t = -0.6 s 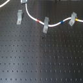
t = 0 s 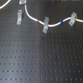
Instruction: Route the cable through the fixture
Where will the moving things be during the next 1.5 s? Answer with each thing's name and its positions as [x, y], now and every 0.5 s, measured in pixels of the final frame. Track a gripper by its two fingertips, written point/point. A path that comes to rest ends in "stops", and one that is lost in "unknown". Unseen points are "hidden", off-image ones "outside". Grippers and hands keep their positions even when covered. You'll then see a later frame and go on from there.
white cable with colored bands: [39, 21] [38, 20] [38, 20] [40, 20]
robot gripper: outside outside [17, 2]/[17, 1] [15, 10]/[15, 8]

